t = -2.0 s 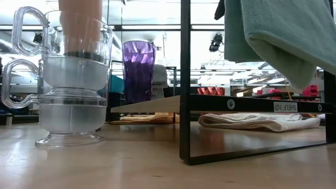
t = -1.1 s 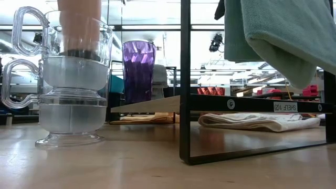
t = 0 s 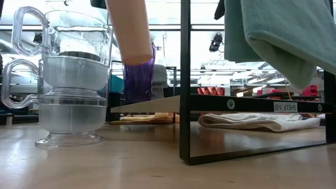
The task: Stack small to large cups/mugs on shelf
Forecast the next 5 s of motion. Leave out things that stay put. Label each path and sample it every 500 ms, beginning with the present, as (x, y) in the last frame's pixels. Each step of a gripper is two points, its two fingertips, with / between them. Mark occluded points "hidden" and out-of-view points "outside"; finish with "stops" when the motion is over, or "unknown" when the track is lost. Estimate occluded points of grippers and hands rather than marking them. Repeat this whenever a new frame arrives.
pink plastic tumbler: (130, 26) (135, 36) (142, 44) (144, 49) (146, 54) (148, 60) (146, 62) (146, 66) stops
robot's left gripper: (121, 18)/(121, 18) (125, 27)/(125, 27) (127, 33)/(127, 33) (130, 45)/(131, 45) (131, 47)/(132, 46) (132, 47)/(133, 46) (130, 48)/(131, 47) (134, 53)/(134, 53) (131, 55)/(138, 54) (132, 52)/(138, 50) (138, 33)/(143, 30)

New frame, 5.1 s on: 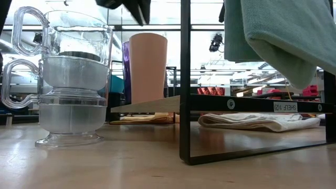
robot's left gripper: (142, 26)/(147, 23) (158, 10)/(161, 7) (148, 30)/(151, 29) (154, 38)/(156, 37) (154, 48)/(155, 48) (154, 51)/(155, 51) (151, 53)/(152, 53) (151, 53)/(152, 53) (148, 53)/(149, 53) (147, 53)/(148, 53) (151, 52)/(153, 52)

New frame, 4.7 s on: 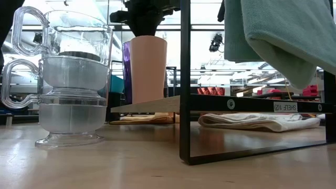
robot's left gripper: (148, 53)/(148, 53) (149, 50)/(154, 49) outside outside outside (148, 16)/(150, 15) (132, 33)/(136, 31) (127, 40)/(133, 37) (89, 48)/(92, 45) (81, 57)/(85, 55) (90, 64)/(93, 63)

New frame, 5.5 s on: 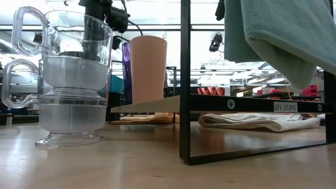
blue plastic mug: (111, 87) (111, 87) (111, 87) (111, 86) (112, 84) (114, 71) (117, 45) (122, 39) (139, 26) (153, 16) hidden
robot's left gripper: (92, 72)/(94, 71) (93, 78)/(94, 78) (93, 79)/(94, 78) (94, 79)/(94, 78) (91, 78)/(91, 78) (105, 60)/(106, 59) (115, 24)/(116, 23) (118, 20)/(119, 19) (123, 13)/(124, 12) outside outside
robot's right gripper: (216, 15)/(217, 19) (216, 15)/(217, 19) (216, 15)/(217, 19) (216, 15)/(217, 19) (216, 15)/(217, 19) (216, 15)/(217, 19) (215, 16)/(217, 20) (215, 19)/(217, 22) (215, 23)/(217, 25) (215, 23)/(217, 25) (216, 25)/(217, 28)

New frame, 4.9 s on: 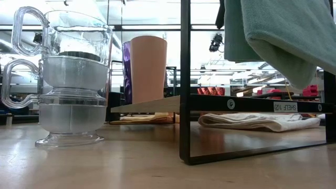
blue plastic mug: hidden hidden hidden (184, 12) (174, 1) (176, 9) (177, 16) (168, 43) (167, 51) (168, 62) (165, 66)
robot's left gripper: outside outside outside outside outside outside outside (141, 16)/(147, 13) (140, 19)/(146, 17) (141, 36)/(146, 34) (138, 40)/(144, 37)
robot's right gripper: (216, 25)/(217, 27) (216, 28)/(218, 30) (218, 29)/(220, 32) (218, 30)/(220, 32) stops

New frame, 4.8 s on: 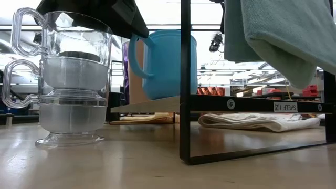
clear footed mug: (69, 55) (64, 54) stops
clear footed mug: (64, 102) (58, 102) stops
robot's left gripper: (139, 39)/(145, 37) (134, 42)/(146, 38) (144, 11)/(156, 4) outside outside outside outside outside (14, 14)/(30, 9) (26, 23)/(38, 19) (30, 23)/(41, 20)

